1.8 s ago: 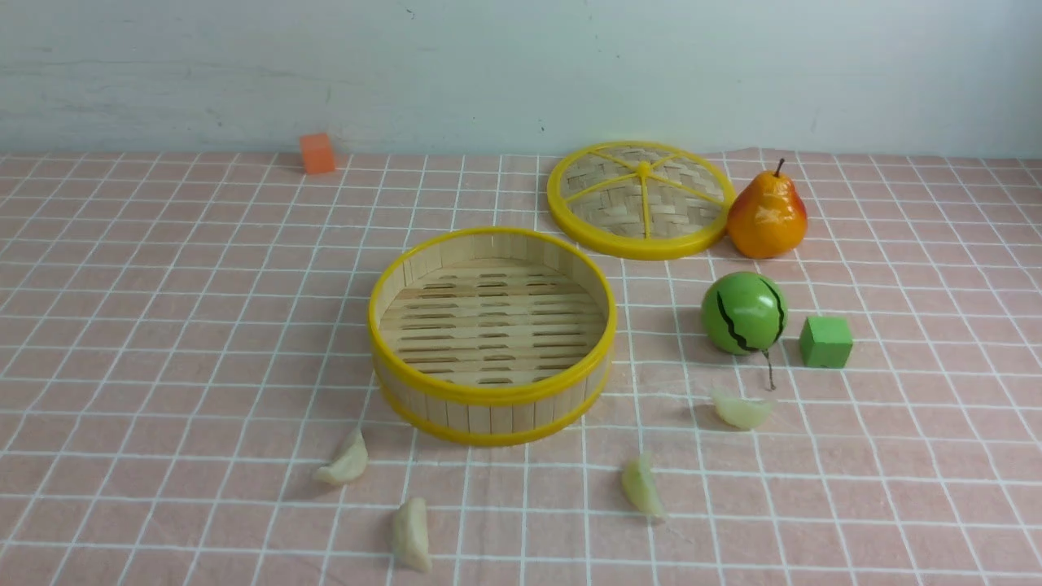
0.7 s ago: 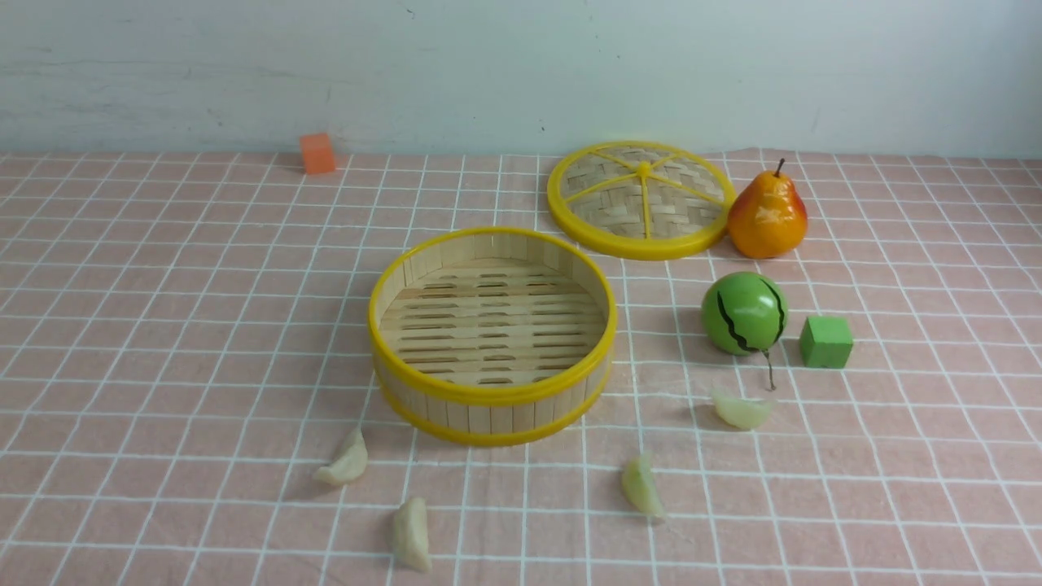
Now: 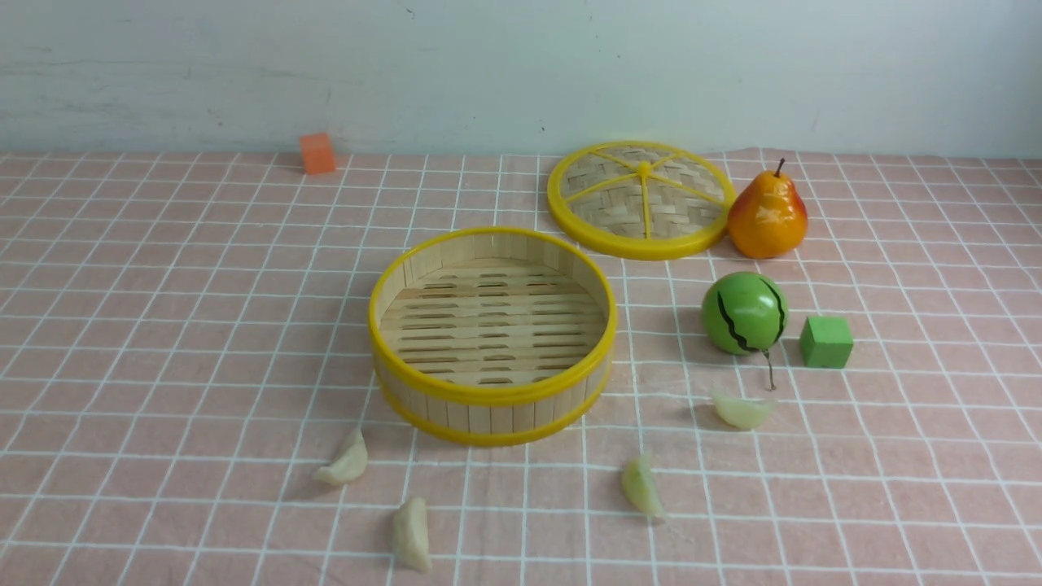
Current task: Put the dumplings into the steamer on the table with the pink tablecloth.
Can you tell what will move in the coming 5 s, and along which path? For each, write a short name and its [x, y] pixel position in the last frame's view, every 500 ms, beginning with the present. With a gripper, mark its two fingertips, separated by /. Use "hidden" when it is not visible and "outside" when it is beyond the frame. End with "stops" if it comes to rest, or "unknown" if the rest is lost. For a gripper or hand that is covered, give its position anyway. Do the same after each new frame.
white dumpling: [344, 461] [344, 461] [344, 461] [344, 461] [344, 461] [344, 461] [344, 461] [339, 466] [399, 324] [497, 329] [523, 337]
robot's left gripper: outside outside outside outside [3, 432]/[6, 428] [164, 457]/[164, 457] [294, 440]/[325, 444] [324, 476]/[383, 488] [404, 341]/[440, 349] [517, 316]/[549, 323] [488, 300]/[550, 311]
robot's right gripper: outside outside outside outside outside [936, 403]/[936, 403] outside outside outside outside outside

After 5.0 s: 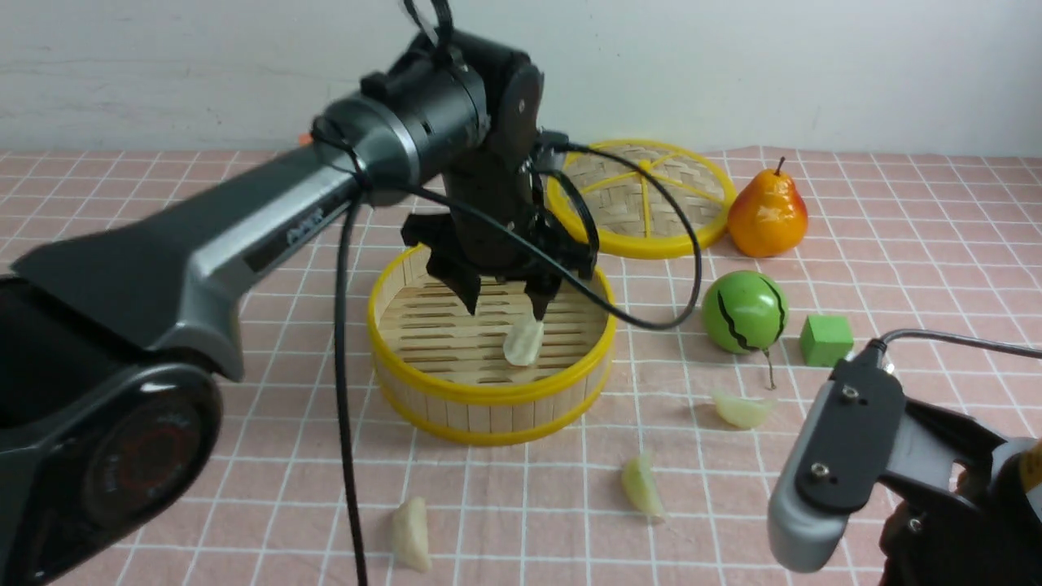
white dumpling: [412, 532] [412, 532] [412, 532] [407, 534] [391, 525] [415, 459] [438, 392] [458, 339] stops
robot's left gripper: [488, 300]/[550, 311] [391, 239]/[469, 251] [324, 497]/[402, 494] [360, 555]/[423, 554] [374, 540]/[404, 543] [441, 284]/[469, 289] [450, 345]/[474, 347] [416, 213]/[466, 218] outside [116, 244]/[116, 244] outside
robot's right gripper: outside outside outside outside outside outside/[798, 577] outside/[787, 573] [821, 476]/[838, 466] [632, 462]/[661, 437] [616, 512]/[670, 481] [626, 500]/[649, 488]

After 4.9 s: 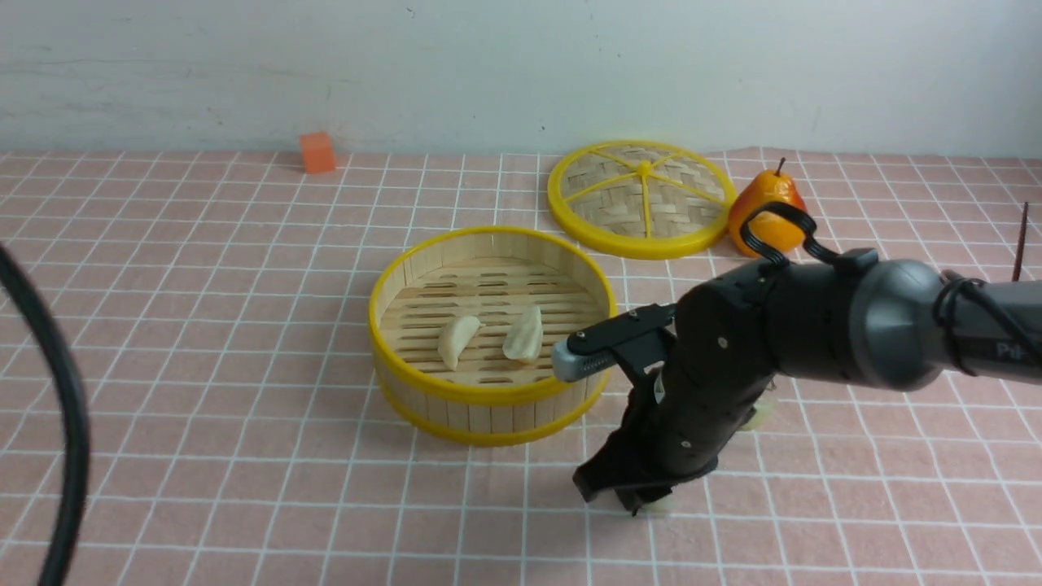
pale green dumpling: [650, 492] [579, 386] [512, 287] [494, 294] [476, 300] stops
robot's left gripper: outside outside outside outside outside outside [121, 375]/[125, 376] [164, 388]/[169, 389] [165, 384]/[171, 386] [161, 394]/[167, 395] [147, 393]/[153, 395]
robot's right gripper: [622, 498]/[644, 487] [589, 324]/[614, 311] [482, 285]/[504, 273] [462, 302]/[494, 283] [505, 243]/[553, 222] [679, 278]/[726, 242] [751, 426]/[790, 392] [727, 432]/[750, 403] [676, 318]/[696, 300] [547, 330]/[569, 317] [542, 348]/[580, 324]

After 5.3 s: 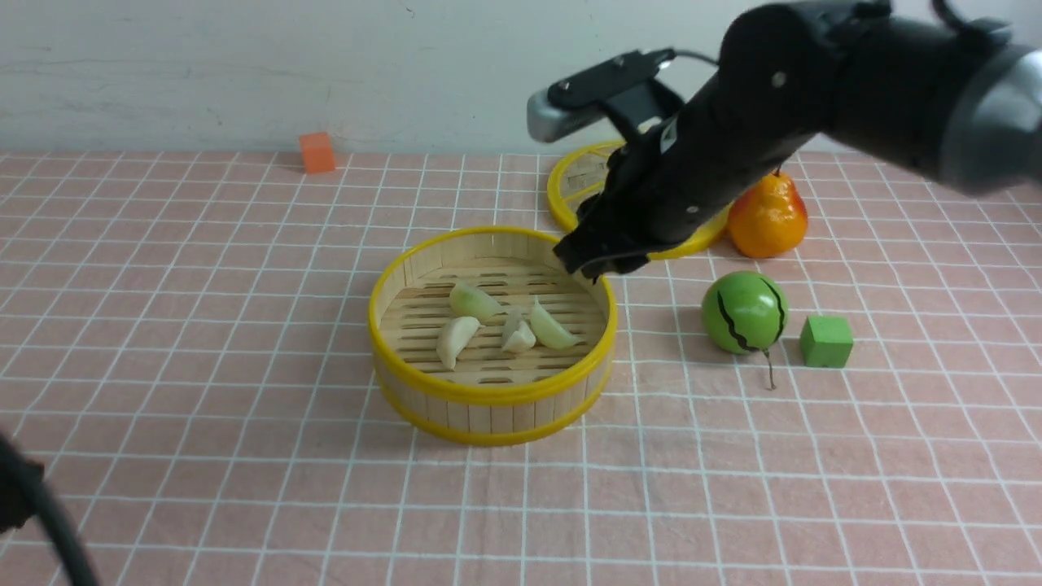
robot's left gripper: [24, 474]/[31, 476] outside/[8, 541] [20, 559]/[30, 562] [20, 572]/[31, 576] [20, 575]/[32, 578] [19, 582]/[33, 584] [18, 583]/outside [17, 583]/outside [27, 584]/outside outside outside
robot's right gripper: [580, 269]/[607, 253] [753, 240]/[753, 240] [1015, 301]/[1016, 301] outside outside outside outside stops

